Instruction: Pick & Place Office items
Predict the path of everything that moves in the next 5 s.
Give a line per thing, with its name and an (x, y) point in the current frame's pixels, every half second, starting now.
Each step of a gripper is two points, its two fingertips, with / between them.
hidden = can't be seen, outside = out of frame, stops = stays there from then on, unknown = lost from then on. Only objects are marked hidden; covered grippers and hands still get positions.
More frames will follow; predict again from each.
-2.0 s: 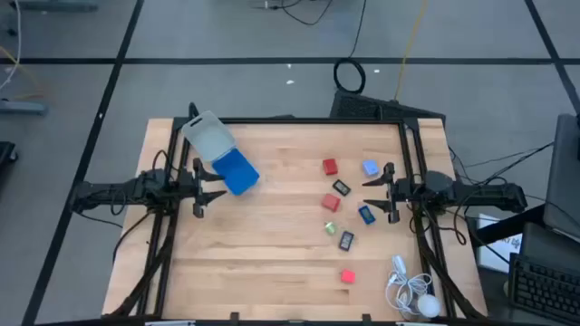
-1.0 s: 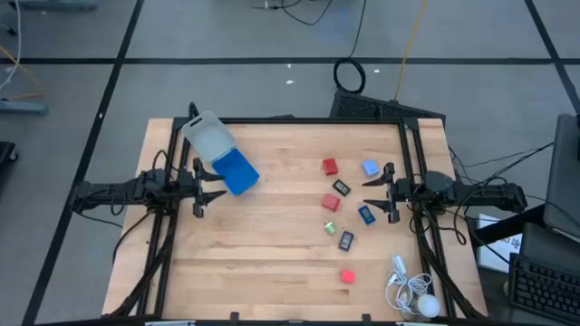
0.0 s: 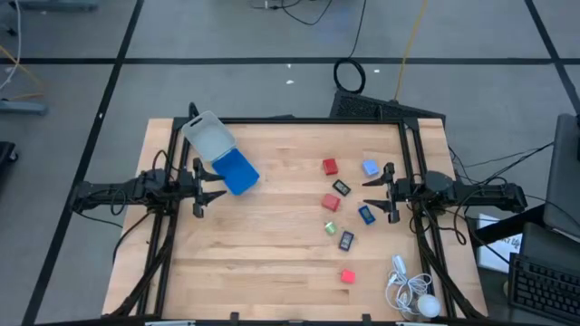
robot's right gripper: (363, 204)/(362, 190) (363, 204)/(362, 190) (363, 204)/(362, 190) (363, 204)/(362, 190) (370, 195)/(366, 184) (374, 197)/(368, 186) (361, 188)/(361, 171) (377, 183)/(390, 173) (388, 191)/(403, 185) (386, 191)/(400, 187) (378, 195)/(392, 190)

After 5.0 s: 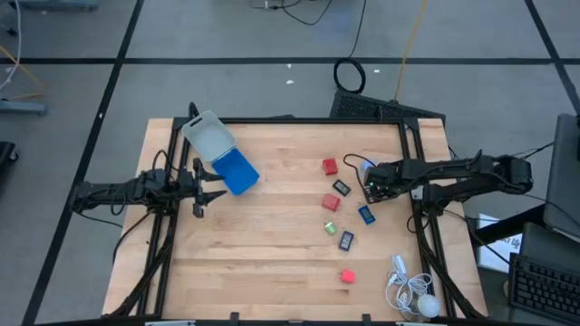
small purple and white stamp: hidden hidden hidden hidden hidden hidden hidden (333, 166) (328, 175) (319, 187) (306, 194)
robot's right gripper: (378, 195)/(392, 190) (377, 198)/(390, 193) (382, 197)/(396, 192) (381, 197)/(396, 192) (383, 198)/(393, 195) (382, 198)/(389, 195) (372, 194)/(378, 191) (330, 171)/(332, 165) (323, 179)/(322, 170) (320, 194)/(318, 186) (302, 205)/(300, 198)

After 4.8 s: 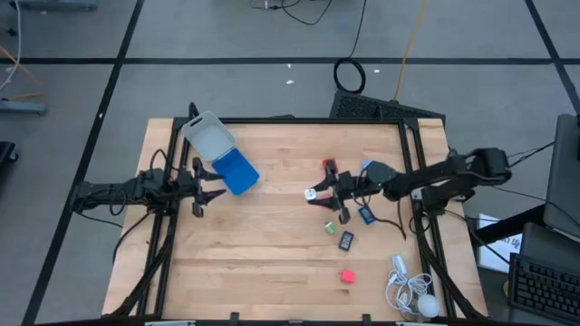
small purple and white stamp: (310, 195) (300, 194) stops
robot's left gripper: (226, 178)/(226, 191) (221, 163)/(224, 175) (230, 153)/(235, 161) (260, 165)/(266, 179) (290, 181)/(293, 201) (297, 195)/(297, 214) (292, 189)/(293, 200) (295, 196)/(295, 205) (295, 192)/(297, 203) (288, 187)/(291, 198) (288, 192)/(291, 206)
robot's right gripper: (308, 201)/(306, 192) (296, 205)/(295, 198) (294, 196)/(293, 188) (293, 192)/(293, 184) (297, 199)/(294, 191) stops

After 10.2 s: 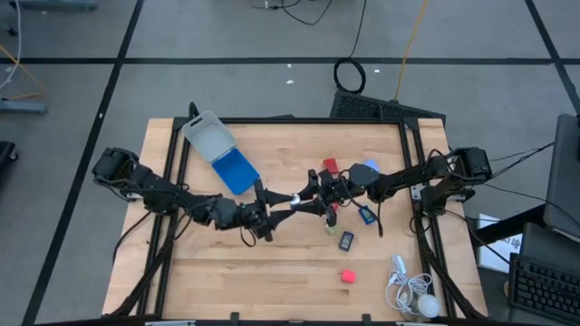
small purple and white stamp: (295, 200) (295, 199) (292, 198) (289, 200) (287, 205) (264, 185) (236, 158) (214, 136) hidden hidden hidden
robot's left gripper: (294, 198)/(296, 210) (294, 196)/(296, 206) (290, 194)/(292, 203) (288, 197)/(289, 206) (286, 202)/(285, 213) (260, 173)/(261, 183) (209, 132)/(217, 136) (207, 137)/(215, 139) (202, 140)/(211, 141) (202, 141)/(212, 142) (224, 137)/(231, 141)
robot's right gripper: (293, 208)/(291, 201) (293, 208)/(291, 201) (294, 210)/(289, 197) (301, 202)/(298, 189) (318, 196)/(314, 183) (326, 198)/(321, 184) (327, 198)/(322, 184) (327, 198)/(322, 183) (327, 198)/(322, 183) (327, 198)/(322, 183) (338, 216)/(327, 201)

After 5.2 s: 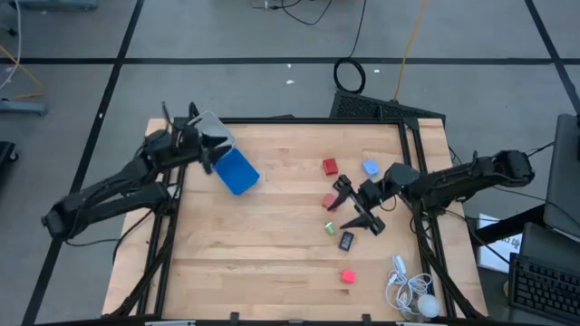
bright pink square stamp: (347, 276) (347, 276) (347, 276) (347, 276) (345, 273) (342, 268) (339, 264) (316, 240) (297, 212) (285, 206) (276, 213)
robot's left gripper: (228, 140)/(231, 148) (233, 174)/(232, 186) (236, 170)/(238, 179) (240, 170)/(242, 180) (245, 172)/(247, 182) (245, 171)/(247, 181) (245, 171)/(247, 181) (245, 171)/(247, 181) (245, 171)/(247, 182) (247, 179)/(247, 190) (257, 184)/(257, 196)
robot's right gripper: (341, 227)/(329, 211) (334, 235)/(325, 218) (340, 267)/(337, 247) (349, 286)/(349, 269) (350, 286)/(351, 269) (349, 279)/(349, 268) (344, 272)/(344, 262) (314, 248)/(313, 237) (299, 208)/(300, 199) (285, 206)/(285, 196) (277, 219)/(275, 209)

